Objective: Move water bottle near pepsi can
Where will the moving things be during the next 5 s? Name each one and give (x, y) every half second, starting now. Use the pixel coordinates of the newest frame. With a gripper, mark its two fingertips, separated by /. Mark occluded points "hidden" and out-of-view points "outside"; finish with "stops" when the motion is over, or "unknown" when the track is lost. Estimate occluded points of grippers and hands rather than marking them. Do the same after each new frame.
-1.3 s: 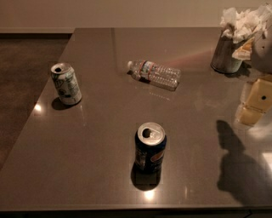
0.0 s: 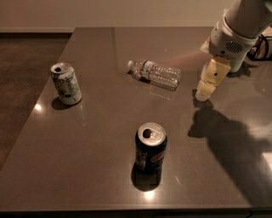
clear plastic water bottle: (156, 73) (156, 73) (156, 73) (155, 73) (155, 73) (155, 74) (156, 76) (158, 84) (157, 96) (156, 110) (155, 122)
robot gripper: (201, 99)/(198, 87) (185, 92)/(185, 78) (172, 89)/(174, 73) (164, 88)/(167, 72) (163, 84)/(166, 73) (164, 83)/(166, 75) (168, 85)/(169, 77) (171, 95)/(171, 85) (172, 109)/(171, 99) (172, 125)/(170, 113) (173, 137)/(170, 125)

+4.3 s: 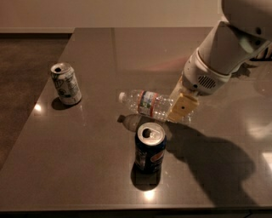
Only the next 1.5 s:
clear plastic water bottle: (156, 106) (155, 118) (156, 126) (156, 130)
robot gripper: (172, 121)/(170, 109) (173, 133)/(170, 121) (175, 143)/(172, 130) (175, 147)/(172, 133)

